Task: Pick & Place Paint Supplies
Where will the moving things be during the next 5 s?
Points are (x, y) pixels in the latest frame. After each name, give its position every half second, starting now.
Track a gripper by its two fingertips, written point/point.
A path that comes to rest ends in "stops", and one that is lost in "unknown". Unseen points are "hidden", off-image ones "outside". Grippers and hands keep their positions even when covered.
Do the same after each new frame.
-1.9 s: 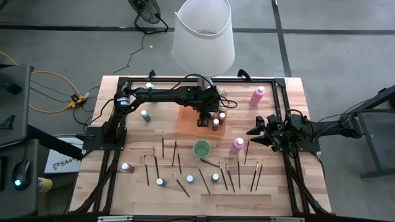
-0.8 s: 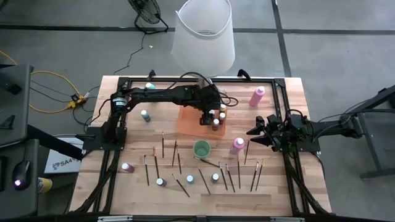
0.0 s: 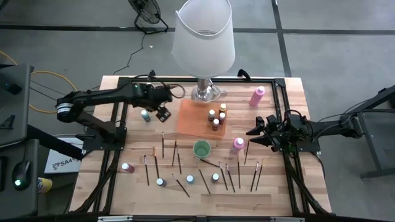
robot's left gripper: (153, 103)/(161, 111) (139, 107)/(147, 114) (140, 107)/(148, 114) (141, 110)/(146, 114) (142, 111)/(145, 115) (148, 107)/(151, 111) (172, 107)/(173, 111) (194, 111)/(194, 116) (205, 119)/(204, 123) (208, 118)/(206, 122) (210, 120)/(207, 124)

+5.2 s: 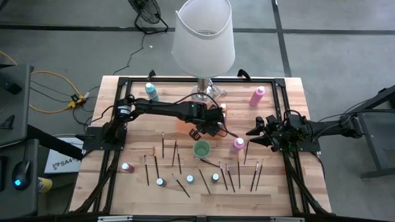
robot's left gripper: (212, 123)/(209, 126) (211, 122)/(208, 126) (212, 120)/(207, 127) (205, 115)/(201, 123) (174, 117)/(175, 125) (141, 138)/(147, 144) (124, 149)/(132, 154) (119, 157)/(126, 163) (122, 161)/(127, 167) (123, 162)/(128, 169) (124, 164)/(126, 168)

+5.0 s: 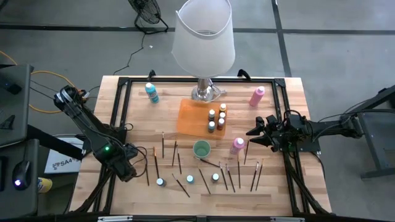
robot's left gripper: (124, 164)/(126, 168) (127, 166)/(129, 170) (141, 152)/(143, 156) (165, 129)/(168, 132) (184, 112)/(186, 116) (186, 107)/(188, 111) (193, 104)/(193, 109) stops
robot's right gripper: (249, 140)/(246, 134) (249, 140)/(246, 134) (249, 140)/(246, 134) (249, 139)/(246, 133) (249, 138)/(246, 132) (244, 126)/(243, 119) (218, 121)/(219, 113) (199, 113)/(202, 105) (196, 114)/(201, 103) (194, 114)/(198, 105) (194, 111)/(196, 106)

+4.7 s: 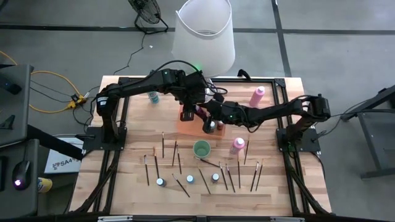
small magenta paint bottle: (199, 110) (199, 110) (203, 106) (197, 112) (196, 115) (194, 115) (193, 116) (197, 118) (200, 120) (203, 122) (203, 122)
robot's left gripper: (195, 105)/(195, 110) (195, 102)/(194, 110) (189, 95)/(190, 105) (186, 100)/(189, 108) (191, 107)/(192, 115) (191, 110)/(192, 115) (191, 111)/(191, 115) (192, 109)/(192, 114) (200, 114)/(200, 118) (203, 116)/(203, 120) (204, 118)/(203, 122)
robot's right gripper: (194, 112)/(197, 106) (194, 110)/(197, 106) (199, 104)/(203, 101) (192, 110)/(195, 106) (191, 114)/(193, 110) (189, 116)/(192, 111) (189, 116)/(192, 110) (201, 123)/(207, 114) (218, 114)/(224, 105) stops

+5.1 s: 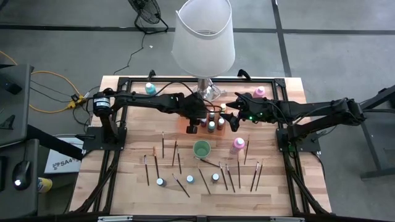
robot's left gripper: (204, 118)/(203, 122) (201, 116)/(200, 124) (192, 107)/(192, 115) (174, 99)/(177, 108) (159, 96)/(163, 104) (153, 100)/(156, 109) stops
robot's right gripper: (220, 114)/(225, 105) (220, 114)/(225, 105) (220, 117)/(226, 108) (221, 131)/(223, 121) (225, 151)/(225, 138) (217, 179)/(216, 166) (216, 183)/(215, 170) (221, 181)/(218, 167) (219, 187)/(214, 174) (217, 182)/(214, 169) (216, 181)/(214, 173)

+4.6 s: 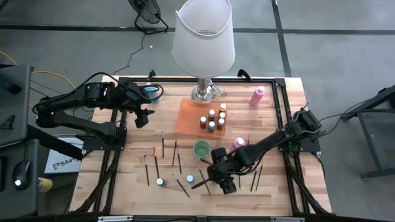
small black paint bottle: hidden hidden hidden (211, 162) hidden (214, 100) (212, 103) hidden hidden hidden (213, 110)
robot's left gripper: (151, 102)/(154, 111) (151, 102)/(154, 111) (151, 102)/(154, 111) (151, 101)/(154, 110) (150, 100)/(154, 108) (149, 97)/(154, 105) (150, 90)/(154, 99) (146, 90)/(151, 98) (147, 92)/(151, 101) stops
robot's right gripper: (217, 182)/(214, 169) (216, 181)/(214, 174) (216, 181)/(216, 176) (211, 162)/(213, 158) (213, 124)/(215, 121) (216, 99)/(219, 96) (212, 104)/(216, 101) (213, 106)/(217, 105) (214, 107)/(218, 105) (214, 107)/(221, 104) (215, 107)/(223, 105)

